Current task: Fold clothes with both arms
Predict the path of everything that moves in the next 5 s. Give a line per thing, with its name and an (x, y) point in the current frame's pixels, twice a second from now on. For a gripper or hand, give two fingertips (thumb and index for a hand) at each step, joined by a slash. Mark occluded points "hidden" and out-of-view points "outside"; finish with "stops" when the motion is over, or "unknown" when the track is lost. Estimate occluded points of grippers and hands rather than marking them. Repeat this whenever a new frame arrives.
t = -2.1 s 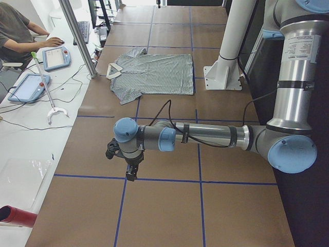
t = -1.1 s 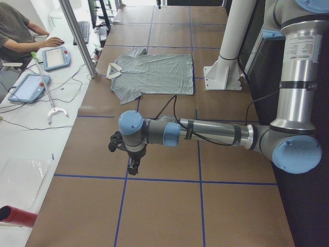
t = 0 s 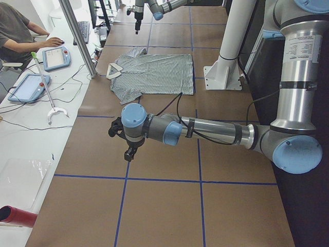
robot's right gripper: (135, 38)/(138, 35) (134, 45)/(137, 42) (135, 47)/(138, 44) (135, 49)/(138, 46) (136, 50)/(138, 47) (136, 49)/(137, 48) (136, 48)/(136, 48) (133, 49)/(133, 49) (131, 57)/(131, 57) (131, 61)/(131, 61) (130, 63)/(132, 61)

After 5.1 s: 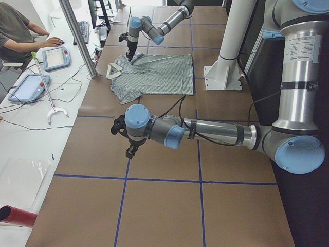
human hand on the left: (58, 39)/(64, 42) (45, 29)/(50, 32) (31, 19)/(35, 21) (2, 7)/(4, 4) (12, 22)/(14, 21) (23, 38)/(26, 39) (34, 54)/(38, 57) (34, 54)/(38, 57) (34, 53)/(38, 56) (36, 49)/(40, 51) (42, 41)/(46, 41)
human hand on the right: (48, 35)/(50, 35) (48, 35)/(50, 35) (48, 35)/(50, 35) (48, 35)/(50, 35) (49, 34)/(52, 33) (50, 32)/(53, 31) (52, 31)/(55, 28) (51, 32)/(54, 29) (50, 33)/(53, 30) (48, 35)/(52, 32) (46, 38)/(49, 35)
robot's left gripper: (131, 151)/(141, 136) (127, 123)/(132, 109) (122, 105)/(124, 93) (114, 105)/(115, 96) (119, 105)/(120, 98) (120, 106)/(121, 100) (121, 106)/(122, 100) (121, 106)/(122, 101) (121, 106)/(122, 102) (123, 103)/(123, 103) (122, 95)/(122, 95)
robot's right gripper: (130, 63)/(132, 61) (132, 53)/(137, 50) (137, 38)/(142, 36) (141, 37)/(145, 35) stops

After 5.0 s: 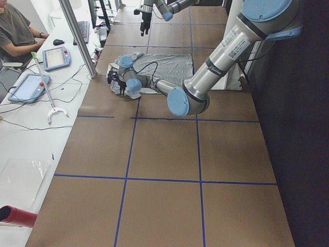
human hand on the left: (42, 41)/(46, 41) (37, 49)/(40, 50) (33, 54)/(36, 56) stops
robot's left gripper: (122, 95)/(122, 95) (124, 83)/(124, 83) (125, 80)/(125, 80) (125, 79)/(125, 79) (127, 78)/(127, 78) (129, 78)/(129, 73) (145, 77)/(145, 70) (150, 80)/(150, 72) stops
robot's right gripper: (143, 38)/(147, 36) (143, 38)/(147, 36) (143, 38)/(147, 36) (143, 38)/(147, 36) (143, 38)/(147, 36) (144, 41)/(149, 39) (158, 50)/(163, 48) (181, 54)/(186, 52) (187, 58)/(193, 55) stops

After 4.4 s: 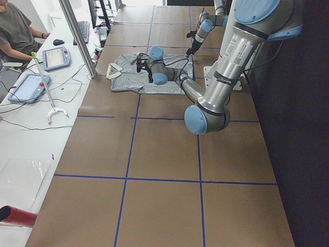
robot's left gripper: (150, 82)/(150, 73) (150, 82)/(150, 74) (151, 82)/(151, 74) (152, 80)/(152, 72) (177, 79)/(175, 71) (195, 91)/(192, 83) (195, 93)/(192, 86) (194, 94)/(191, 88) (194, 96)/(191, 90) stops

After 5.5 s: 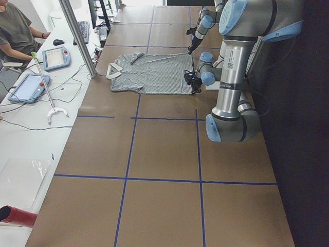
striped polo shirt: (153, 74) (155, 73) (162, 72) (159, 72) (153, 73) (147, 73) stops
robot's left gripper: (193, 93)/(193, 93) (195, 84)/(195, 84) (204, 79)/(204, 79) (196, 76)/(196, 76) (163, 76)/(163, 76) (141, 81)/(141, 81) (134, 86)/(134, 85) (132, 86)/(132, 86) (132, 89)/(131, 88) (134, 86)/(133, 83) (136, 86)/(135, 82)
robot's right gripper: (190, 55)/(190, 55) (194, 55)/(194, 55) (202, 50)/(202, 50) (194, 46)/(195, 46) (173, 47)/(173, 47) (150, 45)/(151, 45) (140, 50)/(140, 49) (139, 52)/(139, 52) (137, 52)/(140, 51) (149, 50)/(153, 49) (159, 55)/(164, 54)

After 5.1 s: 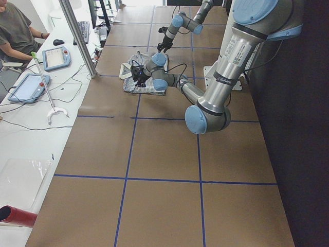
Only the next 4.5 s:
striped polo shirt: (145, 74) (145, 74) (145, 74) (150, 73) (159, 72) (165, 71) (168, 70) (171, 70) stops
robot's left gripper: (136, 86)/(135, 82) (136, 86)/(135, 82) (136, 85)/(135, 81) (136, 85)/(135, 81) (141, 81)/(140, 77) (146, 74)/(145, 69) (157, 78)/(154, 68) (170, 86)/(166, 79) (175, 91)/(172, 85) (177, 92)/(175, 87)
robot's right gripper: (160, 55)/(165, 54) (162, 56)/(167, 55) (164, 57)/(168, 56) (166, 56)/(166, 56) (181, 53)/(181, 53) (205, 53)/(206, 53) (202, 53)/(207, 50) (181, 45)/(188, 42) (177, 45)/(184, 42) (176, 45)/(183, 43)

